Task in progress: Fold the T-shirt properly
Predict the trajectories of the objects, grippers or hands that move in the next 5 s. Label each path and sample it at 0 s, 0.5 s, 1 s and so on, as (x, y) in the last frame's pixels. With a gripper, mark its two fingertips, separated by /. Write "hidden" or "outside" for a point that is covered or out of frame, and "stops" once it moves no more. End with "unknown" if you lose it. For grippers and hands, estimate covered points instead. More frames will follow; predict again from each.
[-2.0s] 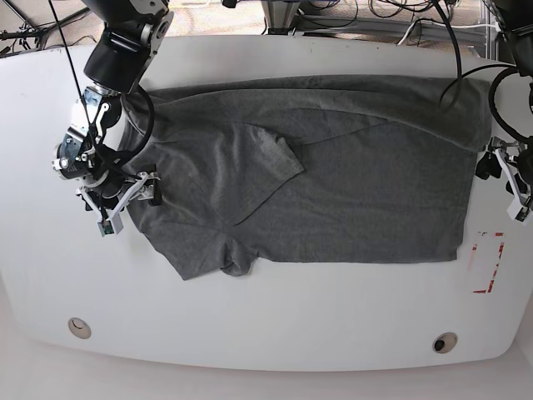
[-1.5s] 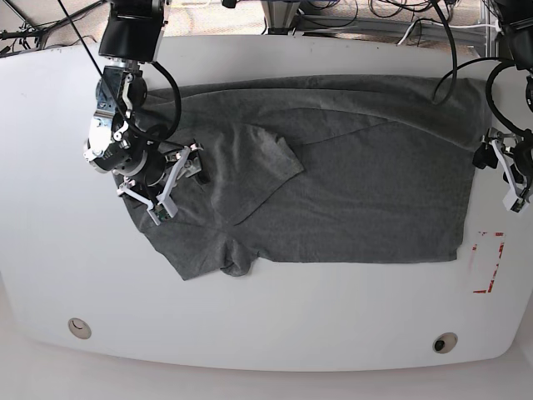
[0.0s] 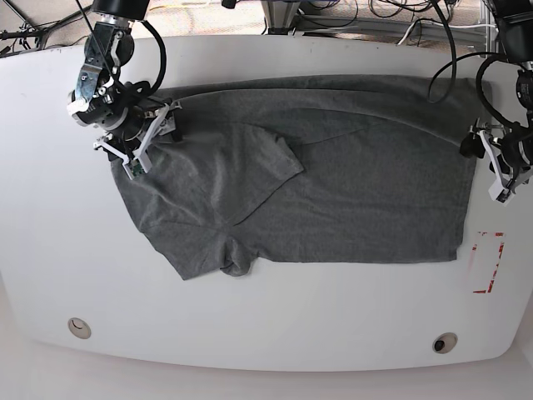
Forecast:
grey T-shirt: (300, 173) (299, 173) (298, 173) (296, 173) (296, 173) (296, 173) (293, 173) (287, 174) (286, 174) (280, 174) (280, 174)
robot's left gripper: (487, 173)/(462, 158) (487, 173)/(462, 159) (488, 173)/(463, 159) (484, 168)/(459, 151) (477, 169)/(451, 151) (476, 170)/(450, 152) (476, 170)/(450, 152) (471, 166)/(446, 147) (471, 166)/(446, 147) (470, 159)/(445, 140) (471, 164)/(445, 145)
robot's right gripper: (174, 142)/(145, 153) (168, 142)/(151, 148) (161, 147)/(158, 148) (162, 148)/(152, 151) (170, 144)/(161, 147) (166, 145)/(164, 145) (151, 159)/(149, 159) (142, 159)/(140, 159) (137, 162)/(135, 162) (134, 167)/(130, 168) (140, 167)/(99, 174)

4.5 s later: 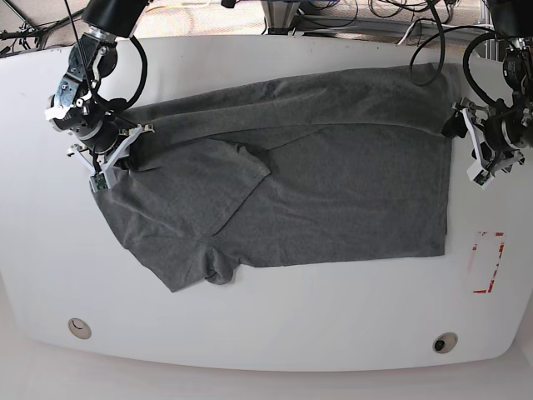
robot's left gripper: (470, 159)/(445, 140) (471, 164)/(445, 145) (428, 157)/(403, 133) (417, 119)/(399, 103) (418, 102)/(401, 86) (434, 117)/(418, 103) (436, 118)/(420, 104) (436, 118)/(420, 104) (437, 119)/(421, 104) (440, 122)/(424, 108) (455, 129)/(439, 116)
robot's right gripper: (134, 167)/(130, 168) (140, 167)/(99, 174) (123, 177)/(88, 181) (126, 155)/(92, 159) (129, 128)/(95, 134) (122, 122)/(89, 128) (102, 118)/(69, 126) (84, 126)/(51, 136) (68, 130)/(35, 143) (75, 113)/(43, 128) (75, 160)/(41, 171)

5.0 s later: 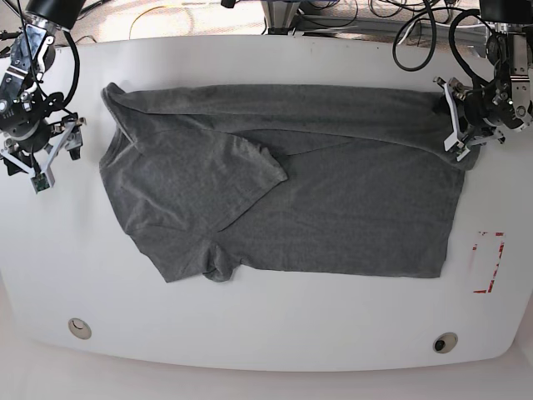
grey T-shirt: (285, 181) (295, 178) stops
robot's left gripper: (455, 129)/(439, 116) (482, 177)/(454, 155) (516, 213)/(485, 194) (531, 231)/(500, 215) outside/(507, 218) outside/(505, 252) (506, 266)/(480, 273) (473, 258)/(445, 266) (467, 251)/(439, 259) (457, 248)/(428, 252) (433, 254)/(416, 256)
robot's right gripper: (75, 160)/(41, 171) (83, 200)/(48, 205) (126, 246)/(94, 246) (150, 238)/(121, 237) (156, 231)/(127, 229) (151, 228)/(145, 227) (152, 226)/(151, 226) (152, 226)/(151, 226) (150, 224)/(149, 224) stops

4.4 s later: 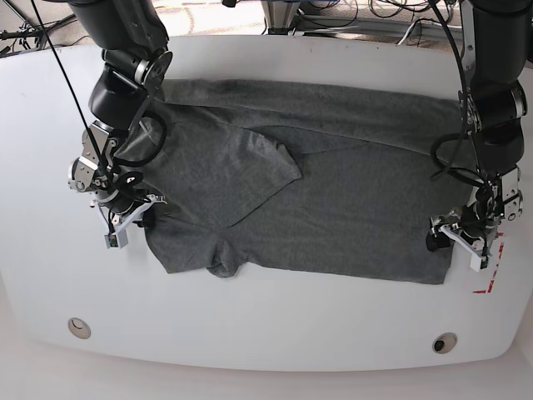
grey T-shirt: (296, 178) (295, 176) (293, 173) (292, 171) (289, 172) (287, 168) (295, 156) (301, 144) (306, 137) stops
robot's left gripper: (461, 247)/(432, 251) (437, 254)/(413, 257) (425, 254)/(425, 254) (437, 260)/(436, 260) (442, 254)/(441, 254) (437, 249)/(436, 248) (449, 230)/(448, 230) (454, 195)/(453, 195) (477, 173)/(459, 163) (489, 193)/(465, 176) (494, 168)/(468, 154)
robot's right gripper: (149, 222)/(147, 222) (149, 222)/(147, 222) (149, 222)/(147, 222) (127, 228)/(125, 228) (105, 232)/(103, 232) (92, 217)/(90, 217) (100, 185)/(99, 185) (113, 148)/(110, 148) (139, 128)/(104, 134) (158, 153)/(123, 157) (175, 148)/(167, 149)

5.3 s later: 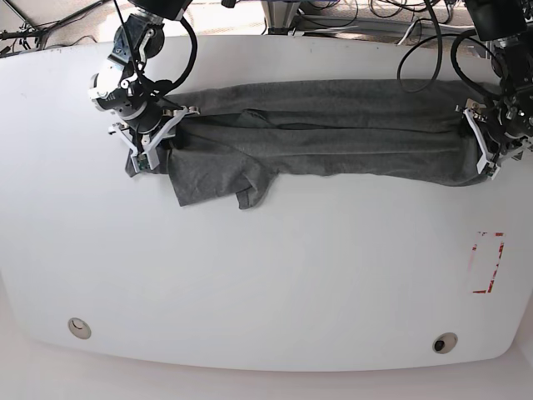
grey T-shirt: (310, 135) (302, 153) (296, 156) (292, 157) (292, 157) (292, 157) (292, 157) (292, 157) (293, 154) (294, 151) (296, 145)
robot's left gripper: (488, 152)/(462, 140) (475, 163)/(450, 150) (467, 171)/(442, 159) (493, 196)/(463, 189) (479, 198)/(452, 197) (459, 206)/(433, 205) (450, 207)/(429, 206) (439, 204)/(438, 204) (464, 211)/(462, 211) (478, 180)/(476, 180) (479, 146)/(477, 146)
robot's right gripper: (176, 145)/(168, 146) (159, 164)/(151, 165) (141, 167)/(134, 168) (145, 168)/(138, 169) (146, 168)/(138, 169) (146, 168)/(138, 169) (146, 168)/(138, 169) (146, 168)/(139, 169) (150, 169)/(142, 170) stops

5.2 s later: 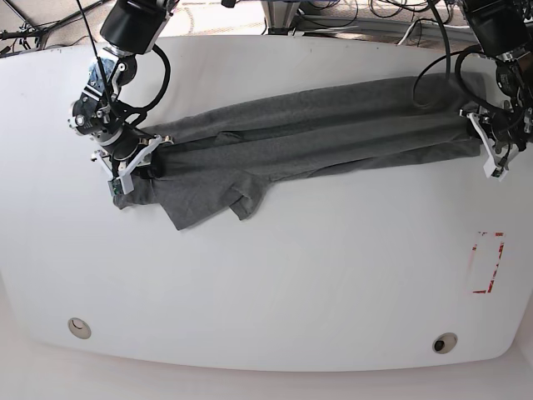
grey T-shirt: (297, 142) (297, 142) (296, 142) (290, 139) stops
robot's left gripper: (476, 138)/(470, 136) (490, 142)/(462, 131) (480, 169)/(455, 153) (456, 124)/(434, 112) (447, 138)/(429, 127) (448, 139)/(430, 129) stops
robot's right gripper: (154, 170)/(147, 170) (154, 170)/(147, 170) (156, 170)/(148, 171) (145, 168)/(133, 169) (153, 201)/(116, 206) (173, 217)/(139, 221) (182, 212)/(150, 216) (182, 210)/(166, 211) (174, 218)/(173, 218) (185, 199)/(183, 199) (199, 158)/(198, 159)

